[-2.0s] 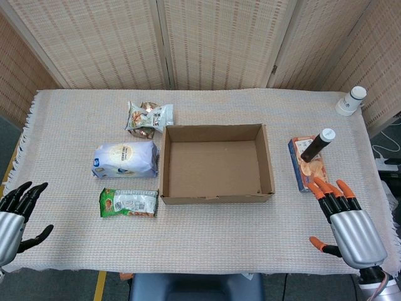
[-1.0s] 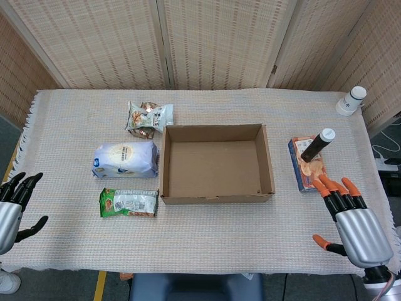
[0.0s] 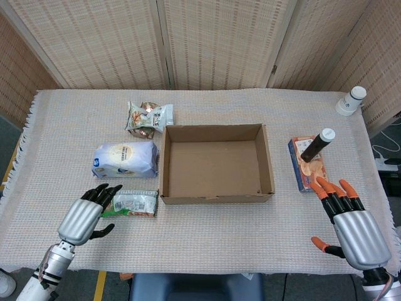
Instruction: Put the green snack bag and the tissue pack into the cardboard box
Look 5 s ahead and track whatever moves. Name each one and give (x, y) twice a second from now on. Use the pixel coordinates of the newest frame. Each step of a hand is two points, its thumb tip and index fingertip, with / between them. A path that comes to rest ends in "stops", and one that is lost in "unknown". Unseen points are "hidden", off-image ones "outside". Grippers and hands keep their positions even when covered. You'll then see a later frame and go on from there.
green snack bag: (128, 203) (128, 203) (128, 203) (128, 203) (128, 202) (123, 200) (119, 190) (148, 176) (205, 170) (217, 169) (214, 189)
left robot hand: (113, 225)/(122, 186) (123, 220)/(134, 185) (124, 217)/(136, 183) (123, 215)/(133, 182) (121, 213)/(128, 186) (113, 210)/(118, 190) (104, 203)/(111, 179) (130, 190)/(140, 164) (186, 183)/(197, 158) (201, 176)/(213, 149) (194, 170)/(211, 134)
right robot hand: (313, 238)/(311, 184) (315, 238)/(315, 182) (315, 238)/(314, 182) (315, 237)/(314, 182) (316, 236)/(315, 181) (317, 236)/(316, 180) (316, 236)/(316, 181) (316, 237)/(316, 181) (319, 235)/(320, 179) stops

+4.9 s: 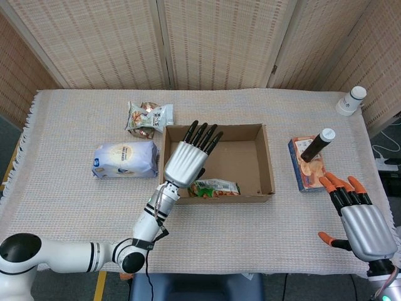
lavender tissue pack: (125, 160) (125, 160) (125, 160) (125, 160) (124, 161) (117, 152) (119, 132) (165, 128) (202, 137) (216, 152) (224, 165)
left robot hand: (204, 170)/(222, 133) (154, 172)/(169, 136) (122, 174)/(135, 139) (121, 176)/(132, 141) (118, 174)/(127, 144) (109, 162)/(116, 134) (109, 144)/(117, 112) (155, 140)/(168, 107) (193, 150)/(206, 119) (205, 161)/(217, 128) (188, 148)/(203, 107)
right robot hand: (320, 233)/(320, 178) (318, 234)/(318, 179) (317, 235)/(316, 180) (315, 236)/(314, 181) (316, 236)/(315, 181) (317, 235)/(317, 179) (319, 234)/(319, 178) (322, 232)/(323, 176) (329, 230)/(333, 173) (330, 230)/(336, 173) (328, 231)/(332, 174)

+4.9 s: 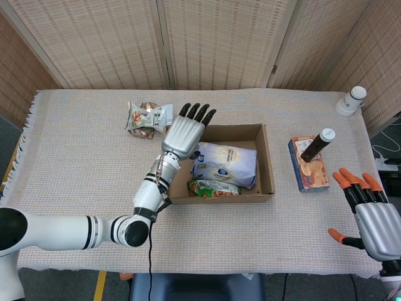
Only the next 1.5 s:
left robot hand: (199, 153)/(215, 111) (145, 129)/(154, 90) (78, 178)/(83, 137) (11, 227)/(11, 184)
right robot hand: (329, 230)/(333, 174) (324, 233)/(326, 176) (319, 235)/(319, 179) (314, 238)/(311, 182)

